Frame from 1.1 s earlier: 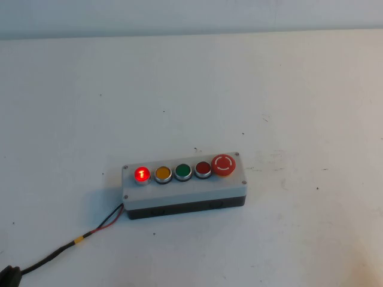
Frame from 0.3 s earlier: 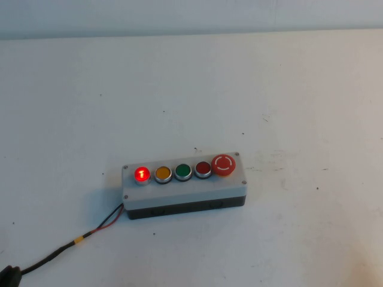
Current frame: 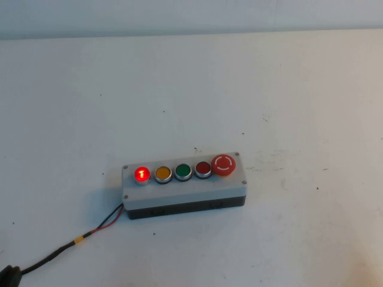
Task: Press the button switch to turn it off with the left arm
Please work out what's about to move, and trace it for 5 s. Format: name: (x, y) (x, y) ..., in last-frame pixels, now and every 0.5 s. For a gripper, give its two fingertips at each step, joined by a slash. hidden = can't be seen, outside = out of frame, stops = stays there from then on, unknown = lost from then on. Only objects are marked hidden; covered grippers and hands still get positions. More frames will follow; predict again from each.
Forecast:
robot's left gripper: (15, 276)/(16, 276) (1, 240)/(1, 240) (28, 232)/(28, 232) (101, 169)/(101, 169) (140, 166)/(140, 166) (144, 172)/(144, 172) (149, 178)/(149, 178) (130, 142)/(130, 142) (75, 196)/(75, 196) (53, 187)/(53, 187) outside

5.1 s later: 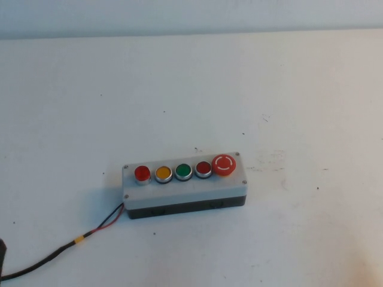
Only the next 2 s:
robot's left gripper: outside (11, 275)/(11, 275) stops

